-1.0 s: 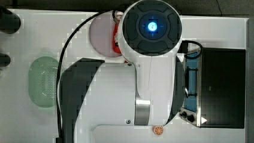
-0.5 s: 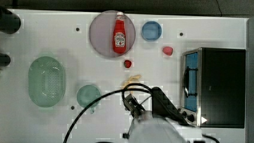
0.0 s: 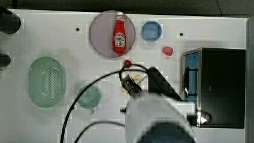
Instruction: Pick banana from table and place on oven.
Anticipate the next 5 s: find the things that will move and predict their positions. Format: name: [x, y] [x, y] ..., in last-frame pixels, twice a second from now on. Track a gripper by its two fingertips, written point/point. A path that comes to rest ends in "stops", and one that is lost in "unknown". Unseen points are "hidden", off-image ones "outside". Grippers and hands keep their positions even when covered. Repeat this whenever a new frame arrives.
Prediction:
peeled yellow banana: [131, 83] [131, 83] [131, 83] [131, 83] [131, 83] [131, 83] [131, 81] [149, 81] [182, 88] [216, 94] [237, 101]
gripper: [150, 106]/[132, 84] [139, 93]/[126, 78] [139, 88]/[128, 75] [140, 93]/[130, 80] [136, 90]/[129, 81] [134, 86]/[131, 82] [135, 84]/[130, 78] [144, 86]/[137, 78] [164, 74]/[158, 65] [226, 84]/[220, 77] outside/[244, 100]

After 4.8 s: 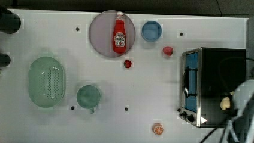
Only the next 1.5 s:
peeled yellow banana: [236, 98] [240, 105] [244, 110] hidden
gripper: [246, 103]/[239, 96] [251, 105]/[236, 90] [237, 89]/[218, 74] [198, 92]/[179, 70]

